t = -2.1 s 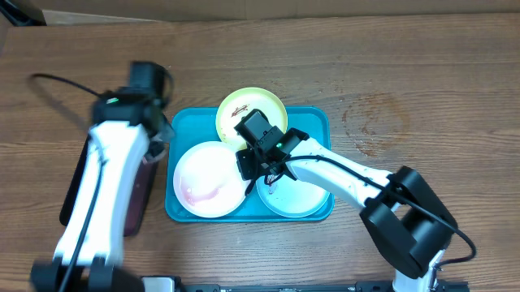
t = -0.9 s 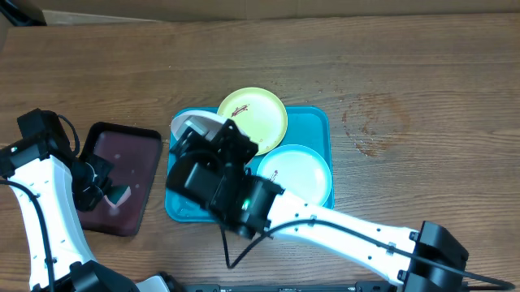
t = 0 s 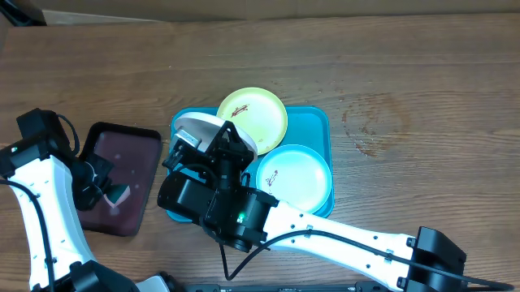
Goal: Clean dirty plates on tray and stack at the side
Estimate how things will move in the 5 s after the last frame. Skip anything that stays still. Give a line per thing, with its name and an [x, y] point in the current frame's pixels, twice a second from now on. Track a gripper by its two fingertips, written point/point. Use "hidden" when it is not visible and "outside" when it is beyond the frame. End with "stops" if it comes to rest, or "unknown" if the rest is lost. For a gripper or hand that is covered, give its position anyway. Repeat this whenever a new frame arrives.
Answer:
pale pink plate: [216, 139] [249, 116] [296, 114] [346, 117] [387, 119] stops
yellow plate: [252, 121] [252, 121] [252, 121] [252, 121] [252, 121] [252, 121] [252, 121] [246, 122] [223, 139] [214, 157] [210, 174]
green and pink sponge: [117, 195] [117, 195] [118, 194] [119, 193] [120, 192] [121, 192] [121, 191] [121, 191] [121, 191] [128, 185] [137, 176]
robot's left gripper: [106, 189]/[107, 189] [107, 190]/[107, 189] [106, 189]/[107, 189] [109, 188]/[109, 188] [111, 187]/[111, 187] [111, 186]/[111, 186] [111, 186]/[112, 186] [111, 186]/[112, 186] [111, 186]/[111, 186] [113, 184]/[113, 184] [129, 170]/[129, 170]
robot's right gripper: [232, 127]/[232, 127] [278, 114]/[278, 114] [403, 109]/[403, 109] [423, 126]/[423, 126] [396, 128]/[412, 143] [293, 119]/[316, 123] [279, 117]/[298, 126] [271, 129]/[281, 135] [258, 141]/[258, 141] [246, 158]/[246, 158] [235, 173]/[250, 167]

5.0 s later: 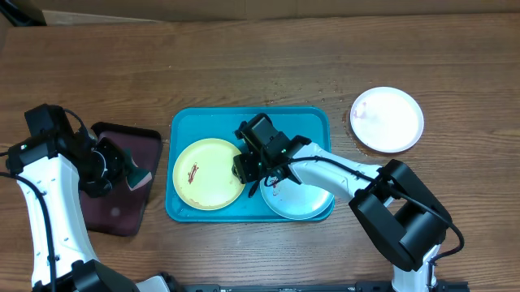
yellow plate: [210, 174] [212, 174] [214, 174] [217, 170] [216, 171] [211, 170] [213, 171] [214, 172] [210, 175] [215, 164] [226, 138]
green and pink sponge: [137, 176] [160, 172] [182, 169] [214, 165] [216, 174] [186, 174] [203, 171] [208, 173] [168, 177] [144, 134] [131, 157]
robot's left gripper: [129, 170]/[129, 170] [145, 166]/[145, 166] [175, 160]/[175, 160] [212, 163]/[212, 163] [212, 175]/[212, 175] [178, 171]/[179, 171] [204, 137]/[205, 137] [203, 173]/[203, 173] [156, 181]/[156, 181] [98, 147]/[98, 147] [106, 179]/[106, 179]
robot's right gripper: [235, 173]/[250, 167] [242, 173]/[248, 171] [249, 169]/[249, 169] [252, 163]/[252, 163] [253, 163]/[253, 163] [248, 164]/[248, 163] [251, 162]/[251, 162] [251, 161]/[251, 161] [247, 165]/[247, 165] [252, 150]/[252, 150] [257, 106]/[257, 105]

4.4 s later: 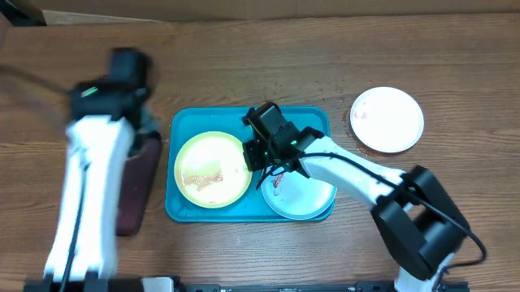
yellow plate: [213, 170] [224, 143] [234, 116] [257, 94] [328, 89] [397, 96] [397, 110] [387, 119] stops
green and pink sponge: [146, 130] [134, 152] [121, 174] [111, 192] stops
robot's left gripper: [118, 141]/[118, 141] [104, 177]/[104, 177] [100, 189]/[100, 188] stops
robot's right gripper: [249, 155]/[249, 155] [260, 117]/[260, 117] [245, 95]/[245, 95] [274, 93]/[274, 93] [350, 96]/[350, 96] [440, 114]/[440, 114] [397, 117]/[428, 142] [345, 146]/[381, 163] [330, 173]/[365, 183] [334, 182]/[353, 189] [332, 185]/[349, 192]

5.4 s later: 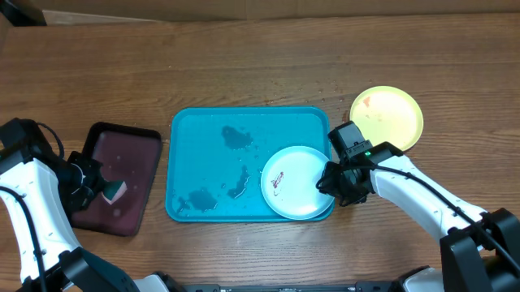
light blue plate: [299, 182] [294, 181] [294, 181] [294, 181] [288, 178] [272, 173] [264, 171] [242, 178] [242, 174] stops
green and pink sponge: [114, 191] [114, 191] [114, 191] [114, 191] [115, 191] [115, 191] [115, 190] [121, 184] [191, 156] [236, 160] [243, 169]
robot's left gripper: [103, 187]/[103, 187] [103, 187]/[103, 187] [103, 187]/[103, 187] [104, 186]/[104, 186] [104, 186]/[104, 186] [104, 186]/[104, 185] [104, 185]/[104, 185] [112, 177]/[113, 176] [186, 150]/[187, 150] [241, 153]/[241, 153] [239, 168]/[239, 168]
robot's right gripper: [323, 189]/[337, 194] [332, 192]/[332, 192] [318, 193]/[326, 194] [319, 199]/[333, 203] [313, 196]/[326, 200] [287, 195]/[300, 197] [296, 175]/[310, 179] [277, 177]/[277, 177] [277, 174]/[277, 174] stops

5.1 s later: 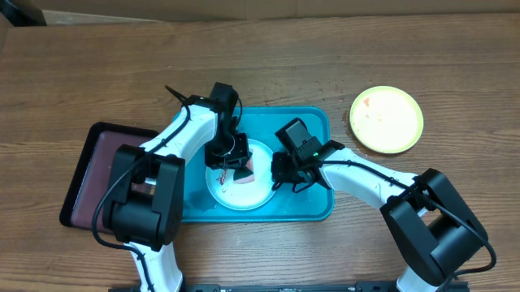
light blue plate: [242, 174] [240, 173] [244, 167] [243, 172] [242, 173] [244, 161] [245, 142] [254, 131] [269, 126] [268, 137] [258, 157]
green and pink sponge: [243, 170] [218, 176] [234, 163] [249, 171] hidden [139, 154] [139, 170] [148, 174] [163, 161] [194, 154] [235, 151]
robot's left gripper: [237, 168]/[238, 168] [202, 178]/[202, 178] [244, 155]/[244, 155] [240, 172]/[240, 172] [184, 174]/[184, 174] [148, 152]/[149, 152] [130, 163]/[130, 162] [126, 178]/[126, 178] [153, 160]/[153, 160] [206, 149]/[206, 149] [238, 146]/[238, 146]
robot's right gripper: [278, 173]/[279, 173] [273, 176]/[274, 176] [279, 171]/[280, 171] [279, 172]/[280, 172] [274, 175]/[274, 175] [281, 164]/[281, 164] [284, 133]/[284, 133] [258, 136]/[258, 136] [296, 122]/[296, 122] [298, 162]/[298, 162] [291, 168]/[291, 168]

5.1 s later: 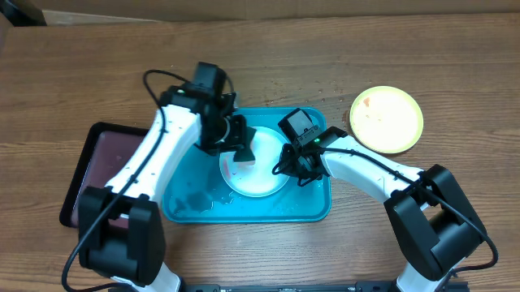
light blue plate: [256, 161] [256, 161] [246, 162] [255, 162] [256, 162] [256, 162] [256, 163] [252, 158] [240, 145] [231, 137] [231, 140]
green and pink sponge: [244, 150] [253, 168] [219, 169] [208, 156] [249, 148] [256, 161] [214, 158] [164, 155] [143, 177] [125, 195] [116, 201]
robot's left gripper: [244, 145]/[244, 145] [251, 166]/[251, 166] [209, 164]/[209, 164] [196, 148]/[196, 148] [248, 136]/[248, 136] [263, 160]/[263, 160] [208, 161]/[209, 161] [133, 141]/[133, 141] [126, 175]/[126, 175] [120, 189]/[120, 188] [99, 204]/[117, 169]
robot's right gripper: [291, 169]/[291, 169] [292, 169]/[292, 169] [283, 170]/[283, 170] [291, 169]/[291, 169] [292, 167]/[293, 167] [293, 168]/[293, 168] [287, 169]/[287, 169] [285, 159]/[285, 159] [268, 136]/[268, 136] [251, 132]/[251, 132] [247, 135]/[247, 135]

